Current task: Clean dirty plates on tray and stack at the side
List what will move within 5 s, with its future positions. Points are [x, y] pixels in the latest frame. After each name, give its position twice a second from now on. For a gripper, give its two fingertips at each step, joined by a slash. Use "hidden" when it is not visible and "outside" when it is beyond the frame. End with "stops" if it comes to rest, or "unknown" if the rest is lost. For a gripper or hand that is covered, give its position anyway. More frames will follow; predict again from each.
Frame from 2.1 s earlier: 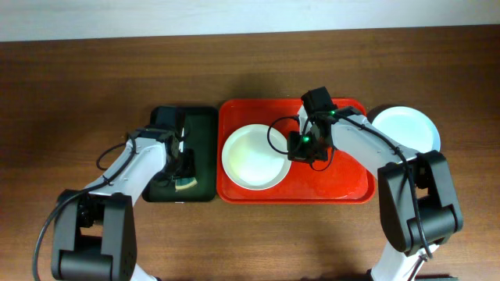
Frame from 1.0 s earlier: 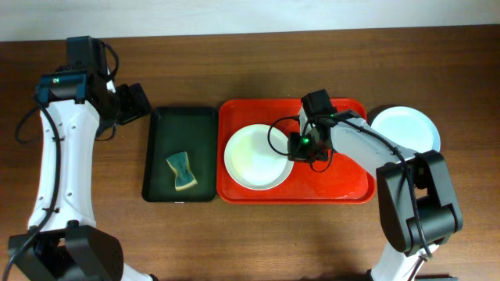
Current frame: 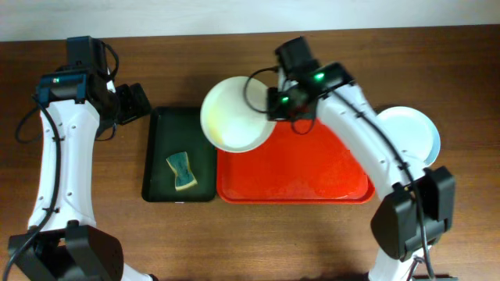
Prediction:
white plate: [238, 114] [203, 106] [181, 91] [172, 85] [171, 86] [171, 87] [172, 86] [188, 84] [236, 85] [304, 96] [386, 121]
robot's right gripper: [273, 112]/[273, 112] [239, 105]/[239, 105] [214, 81]/[215, 81] [188, 74]/[188, 74] [181, 70]/[181, 70] [181, 70]/[181, 70] [181, 70]/[181, 70] [199, 72]/[199, 71] [256, 86]/[256, 86] [333, 100]/[334, 100] [427, 134]/[428, 134]

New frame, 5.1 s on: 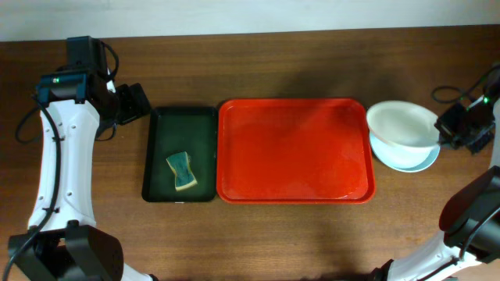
white plate: [403, 126] [403, 132] [402, 137] stops
robot's right gripper: [439, 144]/[439, 144] [434, 156]/[443, 164] [402, 152]/[422, 164] [373, 144]/[408, 159] [373, 144]/[407, 159] [373, 129]/[411, 142] [381, 142]/[434, 140] [408, 239]/[468, 231] [380, 163]/[433, 155] [352, 164]/[395, 157] [345, 172]/[384, 167]

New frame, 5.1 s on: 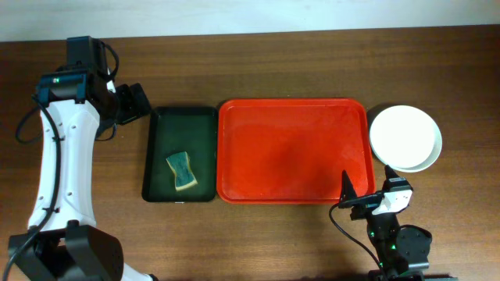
robot's left gripper: [106, 126]/[144, 108] [106, 126]/[144, 108] [106, 126]/[144, 108] [63, 128]/[112, 104] [17, 234]/[79, 214] [40, 257]/[92, 235] [43, 187]/[90, 176] [78, 178]/[119, 167] [113, 186]/[150, 172] [124, 179]/[166, 176] [124, 179]/[167, 176]

